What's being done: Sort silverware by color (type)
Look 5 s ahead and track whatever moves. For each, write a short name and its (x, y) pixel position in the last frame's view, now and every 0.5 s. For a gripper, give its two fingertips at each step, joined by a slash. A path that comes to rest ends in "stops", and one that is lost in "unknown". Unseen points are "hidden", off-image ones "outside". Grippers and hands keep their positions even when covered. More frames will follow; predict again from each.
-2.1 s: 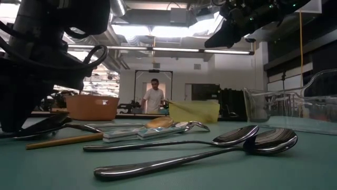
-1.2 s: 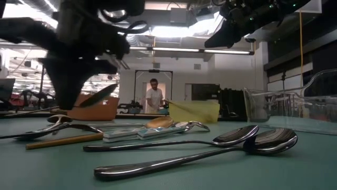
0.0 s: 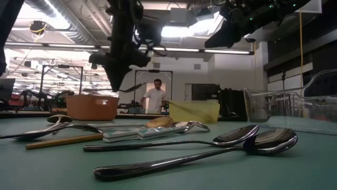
dark metal spoon: (117, 89) (113, 85) (107, 79) (105, 80) (103, 81) hidden hidden hidden hidden hidden hidden
robot's left gripper: (115, 91)/(115, 91) (109, 85)/(109, 86) (101, 79)/(101, 80) (98, 81)/(98, 81) (97, 82)/(97, 82) (96, 88)/(96, 88) (93, 97)/(93, 97) (92, 100)/(91, 100) (96, 101)/(95, 101) (101, 98)/(100, 99) (113, 80)/(113, 80)

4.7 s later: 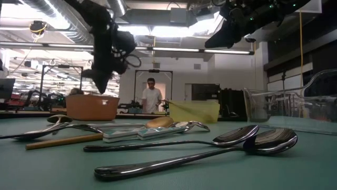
robot's left gripper: (104, 92)/(103, 92) (119, 73)/(119, 73) (125, 63)/(125, 62) (127, 46)/(126, 45) (124, 39)/(122, 38) (124, 39)/(123, 37) stops
robot's right gripper: (205, 44)/(205, 46) (205, 42)/(205, 44) (204, 34)/(203, 37) (211, 7)/(207, 12) outside outside (217, 30)/(206, 37) (190, 59)/(181, 63) (196, 97)/(188, 98) (202, 139)/(192, 136) (202, 152)/(192, 148)

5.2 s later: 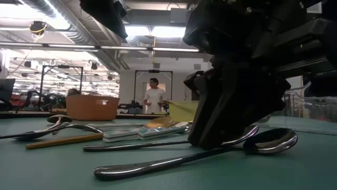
dark metal spoon: (174, 142) (172, 144) (172, 144) (172, 144) (172, 136) (173, 100) (173, 63) (147, 41) (143, 30) stops
robot's left gripper: (126, 37)/(125, 36) (126, 37)/(125, 36) (126, 37)/(125, 36) (115, 21)/(113, 19) (82, 6)/(80, 4) (66, 37)/(64, 35) (71, 45)/(69, 43) (73, 42)/(71, 39) (98, 23)/(98, 20) (116, 18)/(117, 15) (130, 21)/(131, 17)
robot's right gripper: (202, 153)/(192, 149) (197, 152)/(196, 152) (197, 153)/(197, 152) (196, 148)/(196, 148) (194, 146)/(194, 146) (187, 125)/(187, 125) (170, 64)/(170, 64) (152, 44)/(152, 44) (144, 30)/(144, 30) (144, 28)/(144, 28) (147, 28)/(147, 28)

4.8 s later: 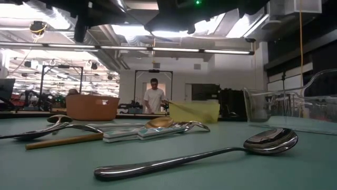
dark metal spoon: (144, 28) (144, 28) (144, 28) (144, 29) (144, 29) (144, 30) (144, 29) (138, 29) (121, 35) (104, 54) (101, 77)
robot's left gripper: (126, 20)/(127, 16) (134, 23)/(136, 19) (138, 22)/(139, 19) (138, 22)/(140, 19) (139, 21)/(139, 20) (139, 21)/(139, 20) (139, 21)/(139, 21) (133, 12)/(133, 12) (114, 20)/(114, 20) (101, 47)/(101, 47) (100, 66)/(100, 66)
robot's right gripper: (147, 28)/(147, 28) (147, 28)/(147, 28) (147, 29)/(147, 29) (145, 29)/(145, 29) (145, 30)/(145, 30) (145, 30)/(145, 30) (143, 29)/(147, 31) (150, 20)/(154, 22) (176, 19)/(178, 21) (176, 23)/(178, 24) (176, 24)/(178, 25)

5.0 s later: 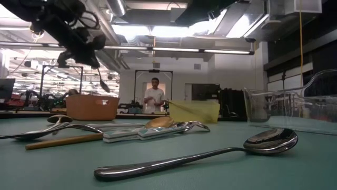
dark metal spoon: (101, 77) (99, 93) (99, 100) hidden hidden hidden hidden hidden hidden hidden hidden
robot's left gripper: (100, 66)/(100, 66) (100, 84)/(100, 84) (100, 92)/(100, 92) (96, 93)/(98, 92) (96, 92)/(97, 92) (93, 93)/(96, 93) (90, 94)/(96, 93) (85, 98)/(90, 97) (84, 98)/(89, 98) (87, 95)/(92, 95) (103, 84)/(107, 82)

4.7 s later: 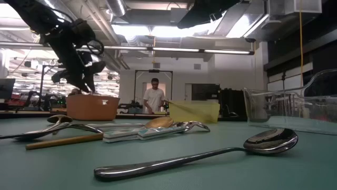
fork with white and teal handle: (135, 127) (135, 127) (135, 127) (135, 127) (135, 127) (135, 127) (135, 127) (135, 127) (135, 127) (135, 126) (142, 115)
utensil with white and teal handle: (173, 130) (173, 130) (173, 130) (173, 130) (173, 130) (173, 130) (173, 130) (173, 130) (174, 130) (178, 130) (180, 131)
robot's left gripper: (90, 91)/(95, 90) (114, 77)/(117, 74) (123, 68)/(125, 65) (120, 60)/(121, 54) (113, 53)/(113, 46) (104, 71)/(103, 65) (114, 96)/(113, 93) (112, 122)/(111, 121) (107, 133)/(105, 134) (109, 131)/(109, 132) (118, 118)/(118, 118)

